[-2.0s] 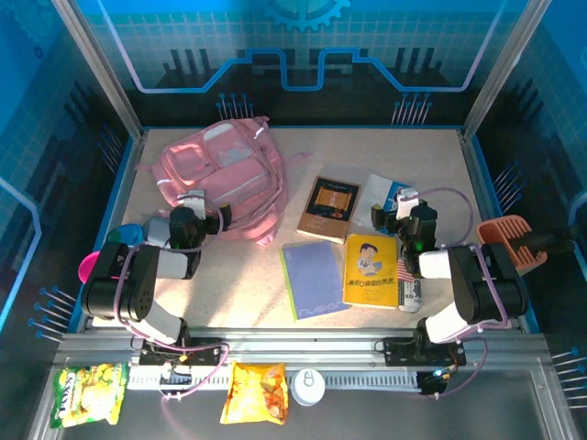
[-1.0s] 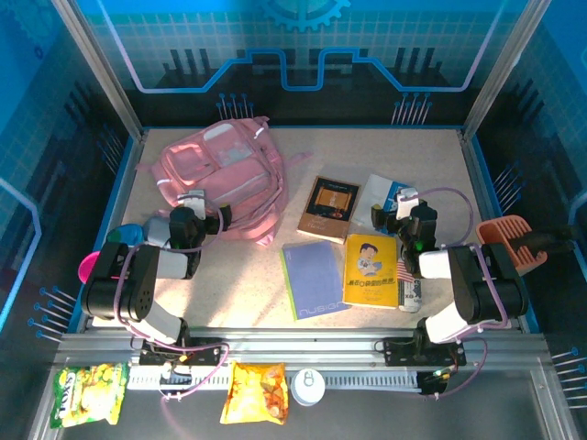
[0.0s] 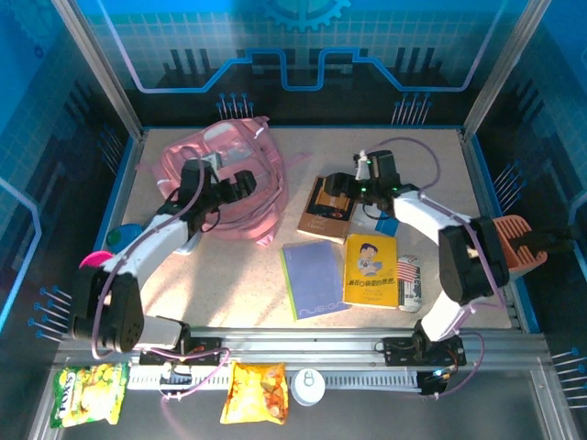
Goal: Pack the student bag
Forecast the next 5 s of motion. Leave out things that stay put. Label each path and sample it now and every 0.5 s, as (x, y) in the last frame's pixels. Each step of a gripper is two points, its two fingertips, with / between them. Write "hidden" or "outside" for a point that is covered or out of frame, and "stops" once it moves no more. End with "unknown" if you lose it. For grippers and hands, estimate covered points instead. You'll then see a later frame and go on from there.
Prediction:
pink backpack: (224, 181) (226, 181) (229, 182) (237, 186) (248, 191) (254, 190) (260, 190) (261, 195) stops
brown and black book: (329, 209) (340, 206) (351, 203) stops
white and blue booklet: (382, 205) (391, 206) (401, 208) stops
robot's left gripper: (223, 188)/(250, 179) (240, 180)/(266, 171) (247, 183)/(272, 177) (273, 198)/(294, 200) (254, 208)/(277, 205) (237, 236)/(259, 227) (229, 217)/(249, 205) (218, 209)/(243, 202) (247, 189)/(273, 190) (290, 183)/(305, 185) (289, 188)/(300, 190)
robot's right gripper: (326, 185)/(348, 190) (304, 200)/(324, 207) (334, 187)/(353, 197) (315, 184)/(332, 192) (303, 190)/(316, 195) (304, 195)/(307, 196) (307, 199)/(308, 199) (297, 206)/(310, 213) (331, 198)/(350, 208) (337, 197)/(360, 208) (337, 200)/(360, 211)

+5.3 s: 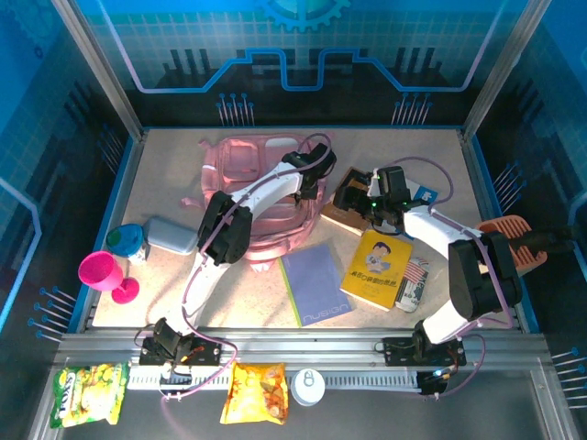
robot's left gripper: (292, 191)/(297, 192) (289, 182)/(289, 182) (274, 172)/(274, 172) (274, 171)/(274, 171) (274, 171)/(274, 171) (276, 171)/(276, 171) (284, 169)/(284, 169) (290, 166)/(290, 166) (288, 163)/(288, 163) (289, 167)/(289, 167) (288, 169)/(291, 168)
robot's right gripper: (336, 201)/(359, 211) (333, 196)/(350, 202) (316, 190)/(326, 189) (318, 199)/(323, 198) (315, 200)/(318, 199) (315, 207)/(315, 207) (293, 232)/(293, 231) (284, 238)/(289, 234) (315, 209)/(329, 215) (305, 199)/(314, 207) (304, 205)/(304, 205)

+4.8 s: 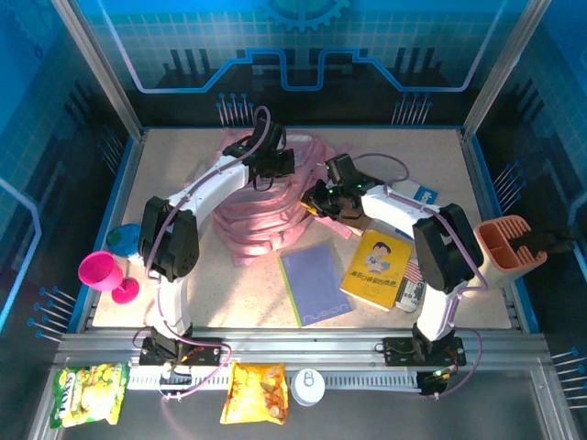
robot's left gripper: (290, 168)/(290, 168) (265, 173)/(283, 170) (260, 229)/(276, 227) (272, 235)/(282, 234) (278, 229)/(286, 228) (278, 230)/(278, 230) (267, 234)/(270, 234) (270, 235)/(270, 235) (260, 233)/(261, 233) (255, 236)/(255, 236) (266, 233)/(267, 233)
robot's right gripper: (303, 203)/(308, 208) (302, 201)/(303, 202) (298, 189)/(298, 190) (297, 187)/(298, 187) (298, 190)/(299, 191) (299, 191)/(299, 192) (300, 192)/(300, 192) (301, 192)/(301, 193) (313, 192)/(313, 192) (320, 185)/(330, 191) (313, 209)/(332, 226)

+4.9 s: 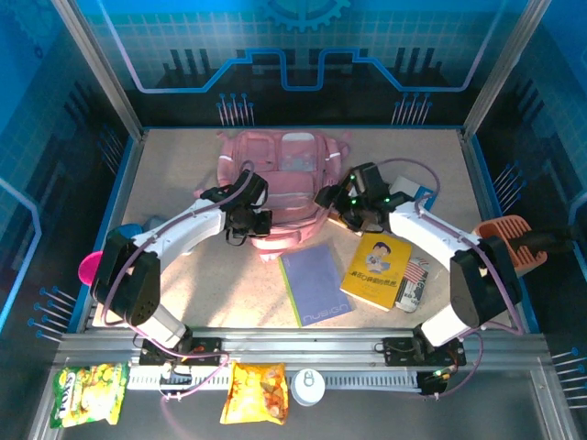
pink backpack: (278, 187) (281, 187) (280, 187) (280, 186) (281, 182) (284, 178) (286, 179) (286, 179) (286, 179) (287, 177) (288, 170)
robot's left gripper: (264, 232)/(265, 232) (271, 233)/(271, 234) (271, 234)/(271, 234) (271, 235)/(271, 235) (271, 234)/(271, 234) (264, 228)/(265, 228) (267, 233)/(267, 233) (268, 233)/(268, 233) (268, 233)/(268, 233) (265, 229)/(265, 229) (246, 208)/(246, 208)
robot's right gripper: (319, 202)/(338, 218) (300, 224)/(318, 245) (300, 222)/(315, 243) (303, 219)/(312, 235) (312, 215)/(317, 220) (334, 199)/(339, 203) (339, 193)/(355, 206) (316, 217)/(337, 236) (311, 213)/(331, 232) (318, 219)/(326, 226) (325, 201)/(332, 206)

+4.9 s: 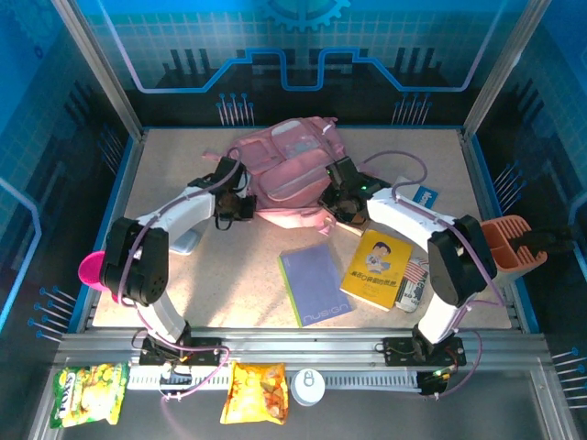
pink backpack: (289, 170) (285, 169) (267, 169) stops
purple notebook with green spine: (315, 283) (315, 283) (315, 283) (315, 283) (315, 283) (315, 283) (314, 278) (313, 273) (313, 269) (317, 268) (320, 267)
robot's left gripper: (250, 214)/(250, 214) (225, 196)/(236, 194) (203, 192)/(227, 184) (212, 202)/(237, 191) (241, 228)/(269, 218) (261, 263)/(284, 250) (275, 272)/(291, 262) (280, 274)/(290, 268) (283, 274)/(293, 268) (288, 276)/(296, 272) (303, 265)/(308, 263)
robot's right gripper: (325, 203)/(332, 208) (320, 199)/(327, 205) (274, 207)/(289, 215) (275, 202)/(302, 210) (303, 221)/(327, 223) (294, 247)/(316, 250) (301, 241)/(321, 246) (311, 238)/(327, 241) (313, 248)/(330, 252) stops

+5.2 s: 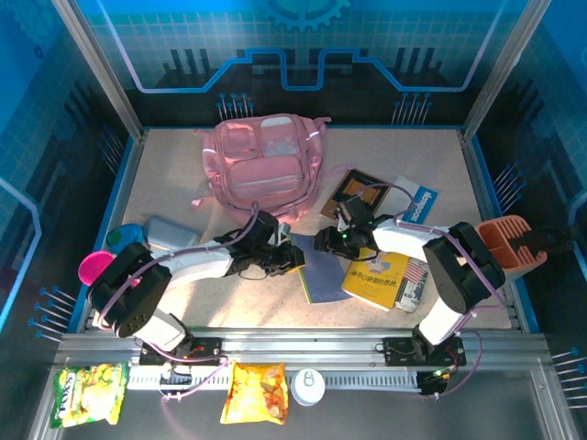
pink backpack: (262, 170) (262, 170) (262, 170) (262, 170) (262, 170) (262, 170) (262, 170) (265, 173) (268, 181) stops
purple notebook with green spine: (319, 267) (314, 257) (284, 199) (281, 185) (277, 171) (286, 161) (305, 155) (315, 165) (339, 168) (349, 177) (356, 180)
robot's left gripper: (302, 265)/(306, 263) (299, 253)/(300, 252) (272, 201)/(273, 200) (264, 170)/(264, 169) (261, 171)/(261, 170) (256, 182)/(258, 174) (247, 203)/(263, 192) (266, 219)/(285, 214) (275, 221)/(298, 222) (272, 195)/(289, 206) (275, 196)/(285, 206)
robot's right gripper: (317, 248)/(333, 253) (322, 241)/(341, 248) (318, 204)/(334, 220) (296, 191)/(308, 211) (291, 177)/(298, 192) (294, 176)/(294, 177) (319, 165)/(320, 166) (328, 177)/(329, 178) (355, 175)/(356, 176) (363, 185)/(364, 186) (370, 189)/(371, 190)

